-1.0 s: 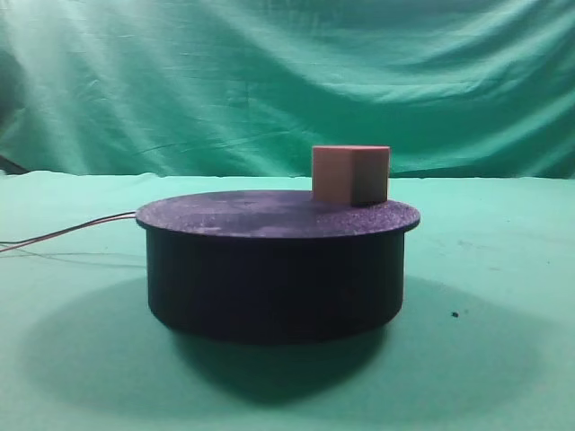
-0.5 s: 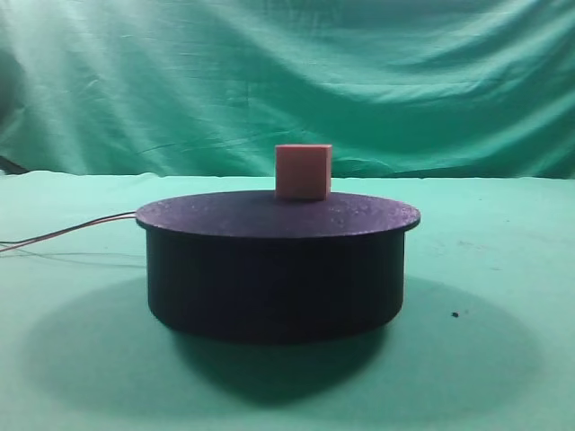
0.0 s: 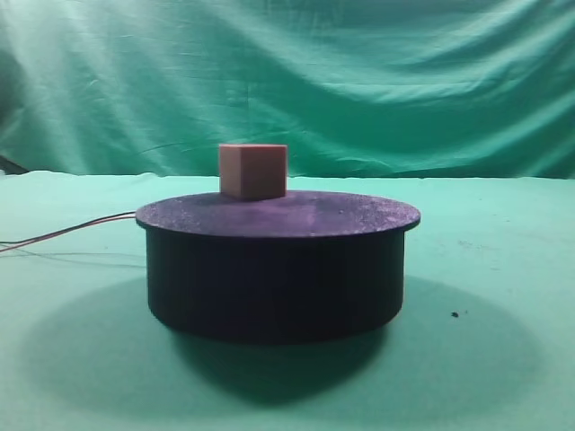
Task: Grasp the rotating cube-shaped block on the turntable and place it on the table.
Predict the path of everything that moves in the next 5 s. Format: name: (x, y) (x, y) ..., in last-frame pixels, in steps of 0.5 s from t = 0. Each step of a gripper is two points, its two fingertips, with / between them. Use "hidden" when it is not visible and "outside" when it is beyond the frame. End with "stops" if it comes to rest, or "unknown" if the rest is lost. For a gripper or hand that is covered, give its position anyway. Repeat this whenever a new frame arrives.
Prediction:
pink cube block: (252, 171) (210, 174) (195, 180) (221, 185) (275, 189) (315, 175) (352, 159) (395, 137) (500, 118) (525, 245) (528, 260)
robot gripper: outside outside outside outside outside outside outside (361, 141)/(416, 127) (454, 103)/(526, 92) (456, 182)/(563, 183) outside

